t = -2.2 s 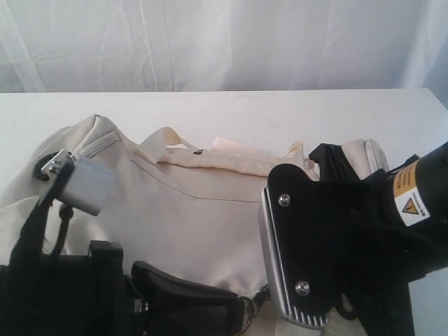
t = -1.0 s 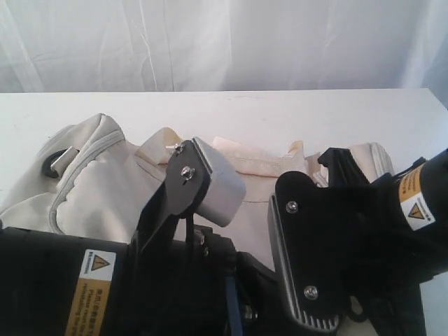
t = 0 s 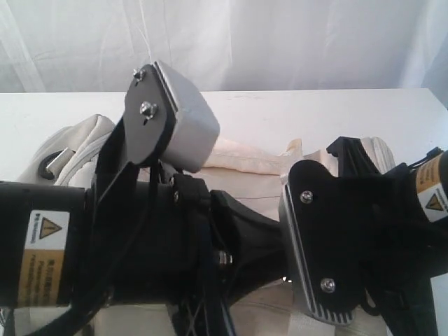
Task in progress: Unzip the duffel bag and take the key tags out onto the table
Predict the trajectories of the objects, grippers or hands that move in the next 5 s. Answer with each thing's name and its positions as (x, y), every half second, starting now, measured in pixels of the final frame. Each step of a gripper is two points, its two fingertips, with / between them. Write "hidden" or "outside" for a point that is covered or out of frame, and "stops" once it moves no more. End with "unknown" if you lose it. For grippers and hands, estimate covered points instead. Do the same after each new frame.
beige duffel bag: (204, 245) (205, 246) (206, 246) (205, 246) (203, 247) (202, 247) (202, 248) (203, 248) (208, 248) (211, 248) (215, 247)
robot's right gripper: (310, 270)/(310, 267) (308, 276)/(307, 273) (315, 281)/(314, 278) (315, 273)/(314, 270) (313, 265)/(312, 262) (311, 260)/(310, 257) (322, 247)/(322, 244) (286, 235)/(296, 163) (260, 312)/(245, 221) (219, 316)/(208, 270) (239, 255)/(239, 251)

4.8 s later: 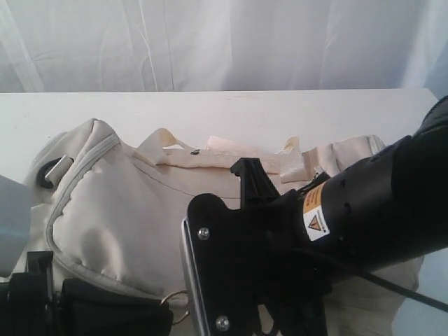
beige duffel bag: (212, 248) (221, 245) (228, 241) (231, 238) (231, 238) (231, 238) (231, 238) (230, 237) (227, 234) (222, 236) (218, 238)
robot's left gripper: outside outside outside (146, 335)/outside (149, 319)/(151, 327) (150, 278)/(152, 288) (150, 234)/(152, 245) (133, 190)/(135, 199) (26, 167)/(29, 177) outside outside
robot's right gripper: (222, 282)/(221, 277) (259, 249)/(258, 246) (281, 230)/(281, 227) (292, 215)/(292, 212) (279, 189)/(285, 165) (208, 267)/(213, 198) (197, 236)/(197, 230) (196, 229)/(196, 224) (216, 200)/(217, 196) (201, 198)/(202, 194) (189, 208)/(203, 155)

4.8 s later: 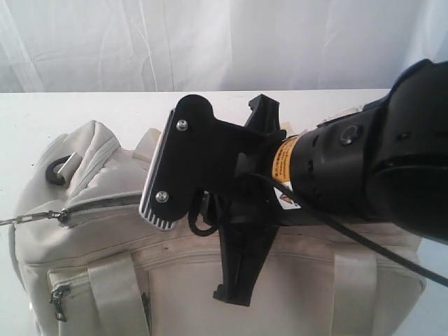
beige duffel bag: (218, 237) (217, 241) (217, 243) (217, 245) (216, 242) (216, 243) (217, 245) stops
robot's left gripper: outside outside outside outside outside outside outside outside (43, 247)/(58, 322) (100, 269)/outside (103, 258)/(116, 313)
robot's right gripper: (199, 204)/(203, 187) (111, 190)/(135, 119) (51, 287)/(69, 199) (54, 312)/(54, 238) (54, 249)/(54, 237) (54, 241)/(55, 229) (93, 237)/(93, 229) (87, 237)/(87, 229) (86, 237)/(86, 229) (89, 237)/(89, 229) (94, 235)/(94, 227)

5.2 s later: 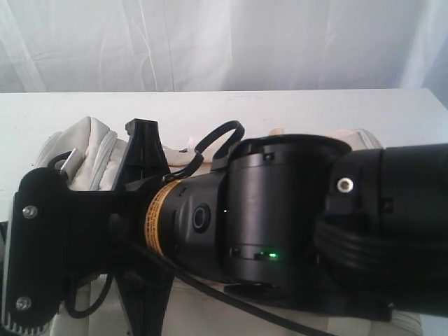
robot's left gripper: (99, 242)/(114, 291) (100, 259)/(104, 272) (21, 207)/(26, 217) outside outside (38, 132)/(43, 134) (1, 114)/(5, 115) (15, 174)/(43, 201) (40, 158)/(65, 198) (35, 128)/(68, 169) (20, 111)/(55, 145)
robot's right gripper: (97, 235)/(97, 227) (108, 233)/(108, 226) (97, 222)/(97, 216) (78, 221)/(78, 215) (85, 208)/(85, 202) (111, 222)/(110, 218) (106, 237)/(105, 232) (113, 236)/(112, 232) (107, 236)/(107, 231) (106, 236)/(105, 231) (129, 269)/(132, 207)

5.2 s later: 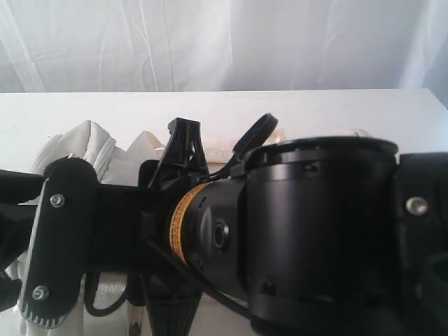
robot's left gripper: (24, 127)/(57, 159) (18, 127)/(51, 161) (17, 103)/(46, 144) (108, 146)/(140, 168) (100, 140)/(106, 143) (55, 115)/(61, 119) (12, 115)/(19, 117) (4, 115)/(11, 117) outside outside outside
robot's right gripper: (133, 262)/(141, 197) (153, 249)/(158, 223) (151, 260)/(152, 255) (159, 273)/(160, 268) (161, 266)/(162, 262) (168, 258)/(168, 254) (147, 253)/(148, 248) (144, 241)/(144, 236) (141, 222)/(141, 218) (163, 229)/(169, 201) (17, 221)/(71, 140)

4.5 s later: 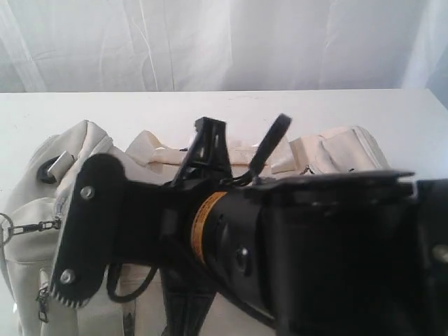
beige duffel bag: (214, 242) (215, 242) (216, 242) (216, 242) (216, 242) (215, 242) (213, 240) (212, 235) (197, 232) (183, 232) (183, 232)
robot's left gripper: outside outside outside outside outside outside outside outside/(13, 187) outside/(2, 164) outside (26, 131)/(41, 115)
robot's right gripper: (163, 227)/(167, 207) (17, 212)/(73, 130) outside/(14, 179) outside/(20, 201) (7, 219)/(12, 211) (5, 212)/(7, 210) (0, 181)/(2, 179) outside outside outside outside

